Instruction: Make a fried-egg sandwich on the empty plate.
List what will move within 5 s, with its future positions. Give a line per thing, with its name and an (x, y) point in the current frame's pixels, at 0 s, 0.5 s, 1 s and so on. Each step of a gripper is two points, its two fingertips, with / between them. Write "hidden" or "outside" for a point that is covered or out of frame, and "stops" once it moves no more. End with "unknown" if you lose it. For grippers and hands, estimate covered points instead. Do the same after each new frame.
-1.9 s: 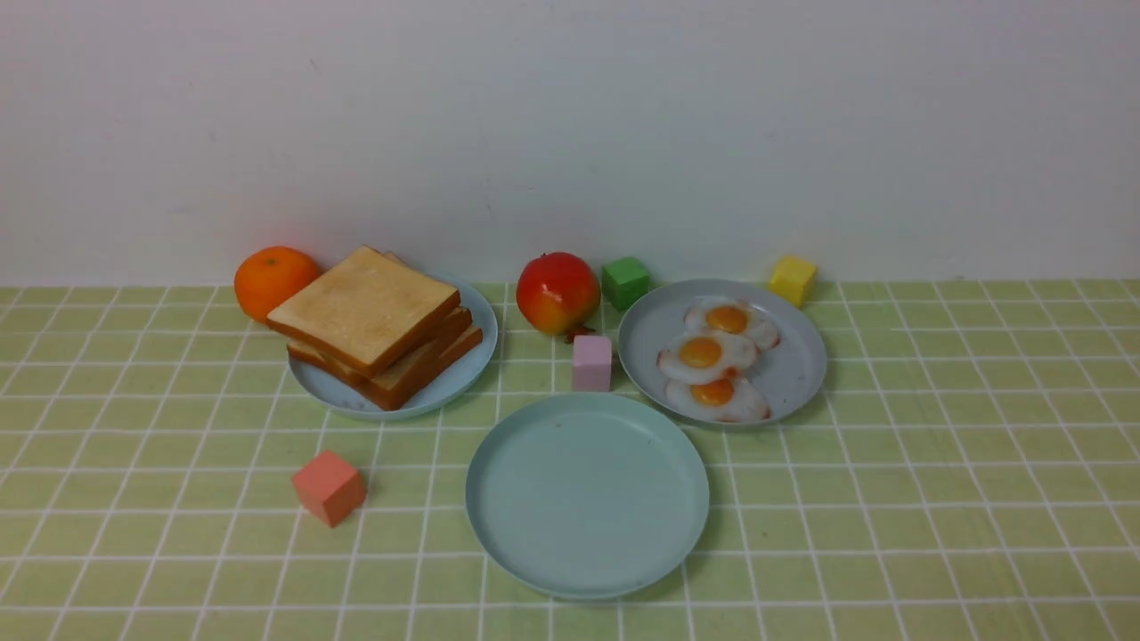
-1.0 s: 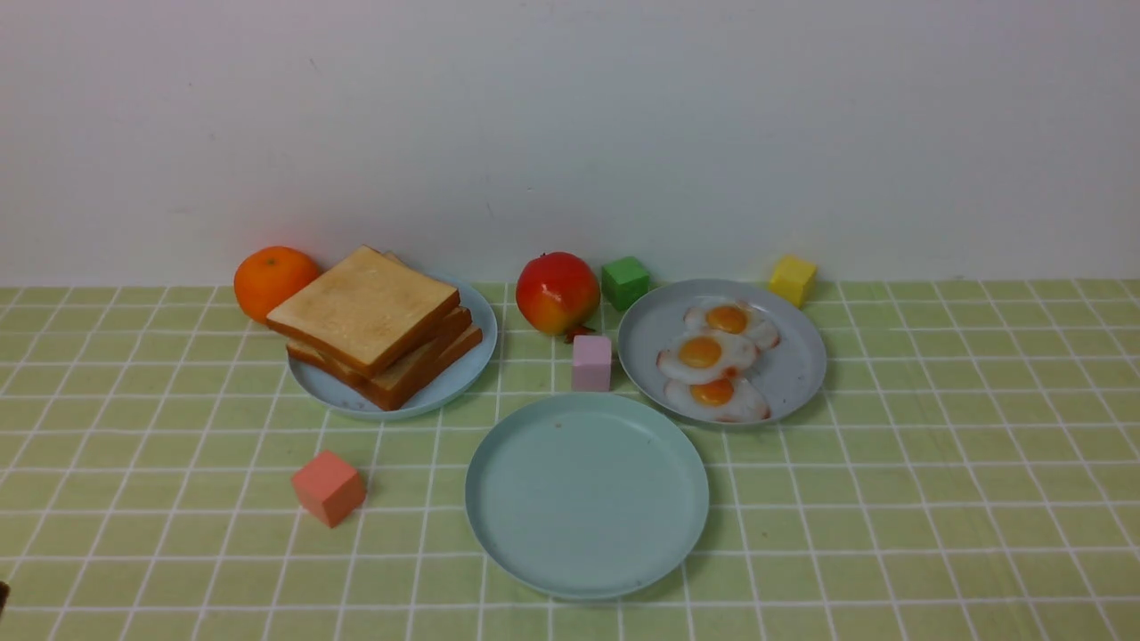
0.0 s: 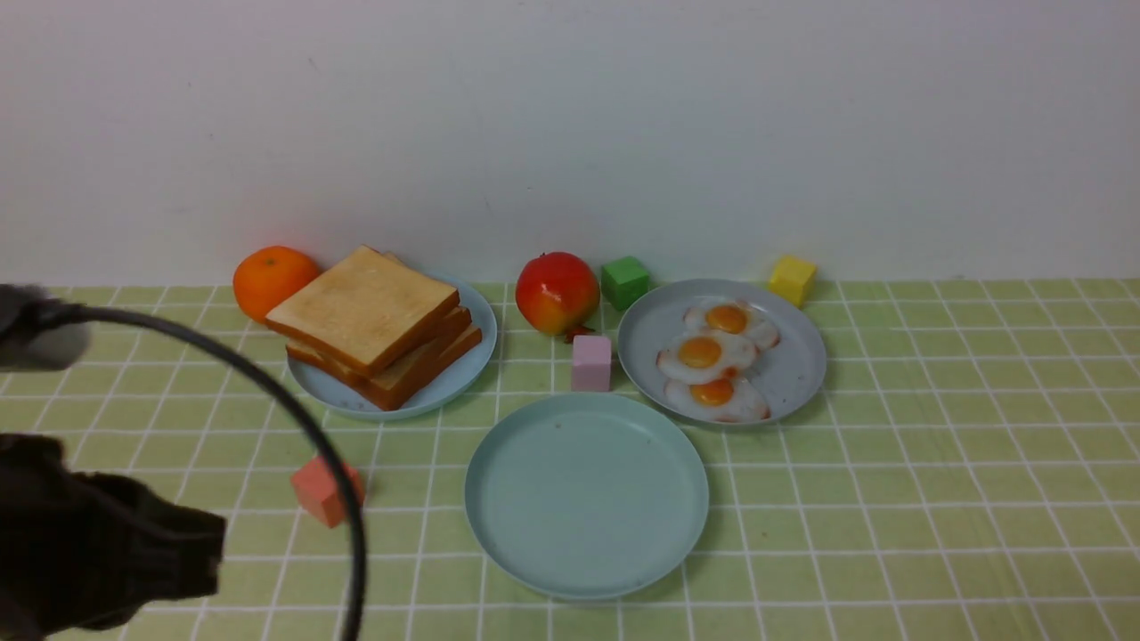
toast slice: (363, 310) (363, 310) (363, 310) (363, 310) (362, 310) (402, 302) (559, 414) (594, 476) (591, 494) stops
robot's left gripper: (197, 539)/(203, 539) (349, 400)/(354, 401) (376, 299)/(388, 301) (381, 308)/(429, 332) (387, 321)/(413, 337) (385, 298)/(389, 300) (627, 451)/(630, 455) (625, 492)/(630, 500) (591, 472)/(632, 528) (510, 348)/(510, 348) (315, 517)/(315, 517)
robot's right gripper: outside outside outside outside outside outside outside outside outside (974, 443)/(1024, 450) (753, 357)/(795, 377)

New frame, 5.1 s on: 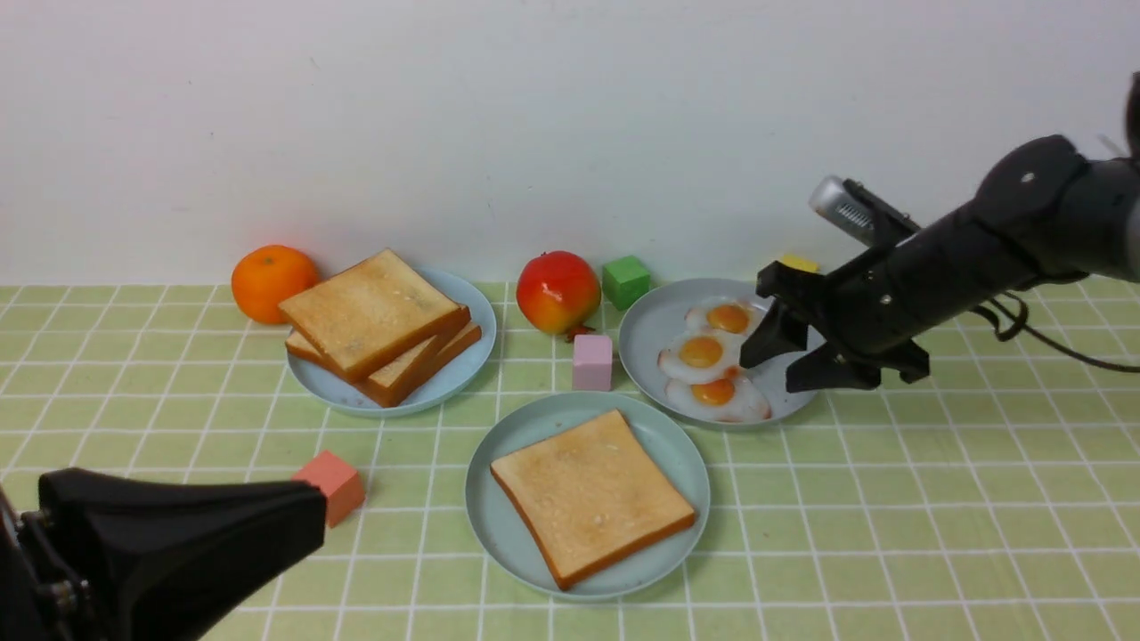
fried egg: (705, 356) (705, 356) (705, 356) (702, 356) (678, 345) (581, 454) (570, 464) (578, 481) stops
robot's left gripper: (315, 511)/(315, 511) (323, 475)/(323, 475) (332, 478)/(332, 478) (331, 505)/(331, 505) (310, 544)/(310, 544) (301, 557)/(301, 558) (297, 568)/(297, 569) (290, 590)/(291, 591) (441, 606)/(442, 607) (380, 308)/(380, 308) (358, 311)/(397, 337)
robot's right gripper: (742, 358)/(784, 380) (731, 331)/(769, 357) (721, 337)/(756, 364) (730, 340)/(737, 346) (721, 282)/(729, 288) (598, 420)/(606, 425) (584, 437)/(601, 450) (679, 433)/(724, 451) (905, 391)/(916, 389) (1103, 511)/(1105, 509) (1092, 556)/(1095, 554)

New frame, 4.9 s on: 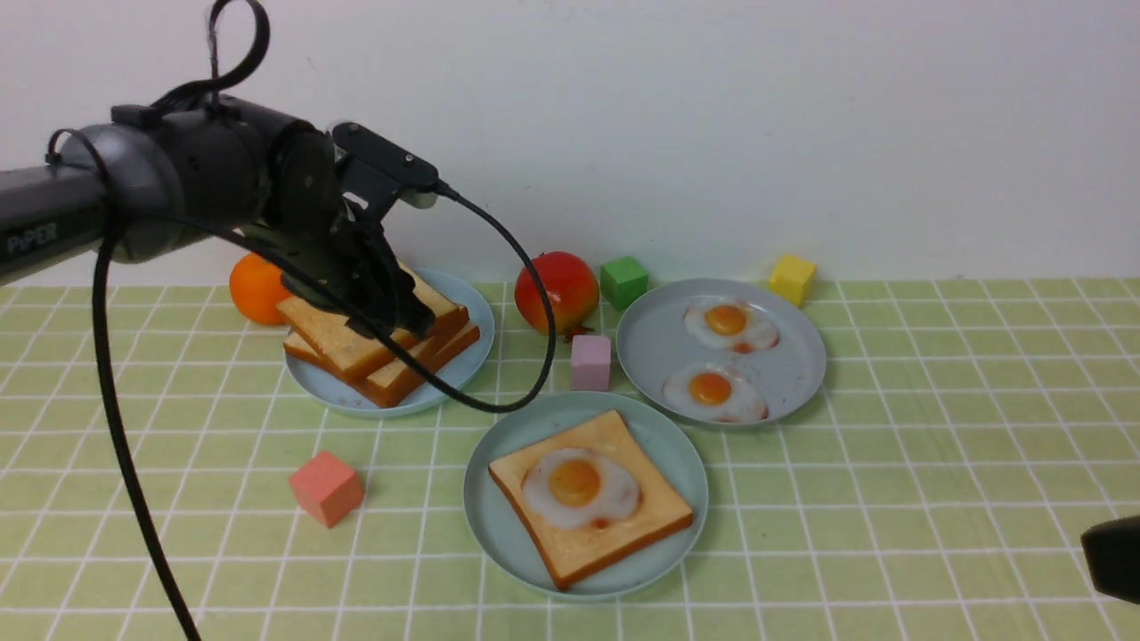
toast slice: (372, 317) (374, 316) (374, 313) (496, 341) (569, 410) (591, 475) (592, 488) stops
robot's left gripper: (357, 300)/(393, 323) (362, 332)/(395, 363) (371, 341)/(388, 357) (419, 269)/(433, 282) (592, 474)/(604, 493) (588, 500)/(599, 517) (580, 493)/(605, 535) (601, 368)/(619, 384) (297, 446)/(297, 446) (281, 600)/(281, 600) (289, 639)/(289, 639)
robot's right gripper: (1093, 559)/(1096, 557) (1090, 550)/(1094, 547) (1080, 554)/(1083, 551) (1099, 558)/(1104, 554) outside outside outside outside outside outside outside

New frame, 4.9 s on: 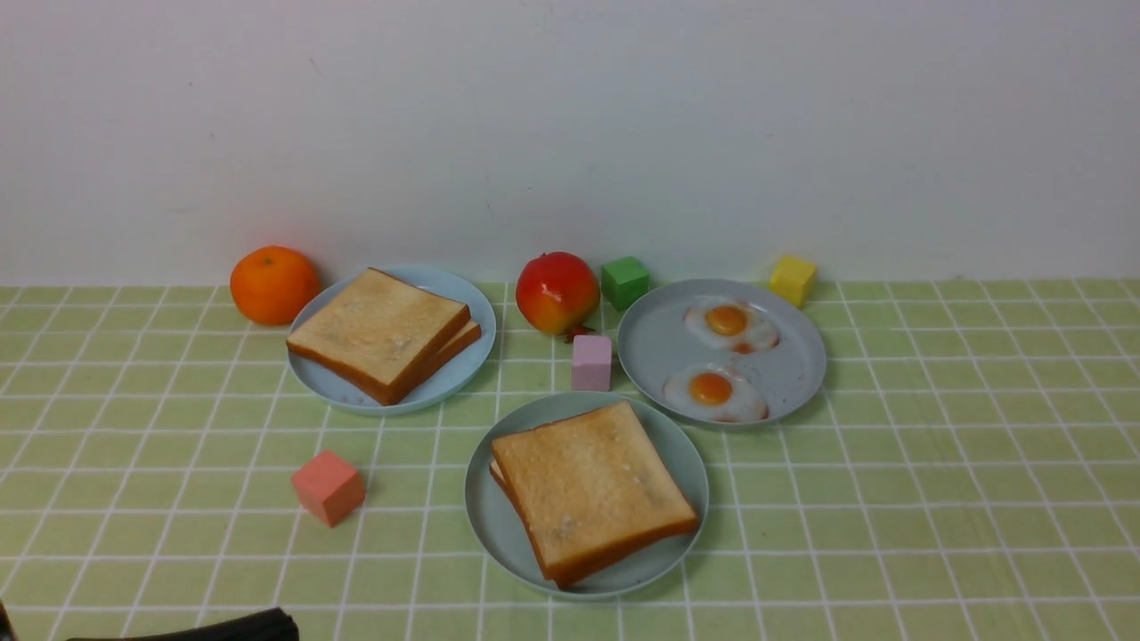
robot's left gripper: (289, 639)/(289, 639) (290, 639)/(290, 639) (290, 639)/(290, 639) outside (289, 639)/outside (185, 577)/(186, 578) outside stops

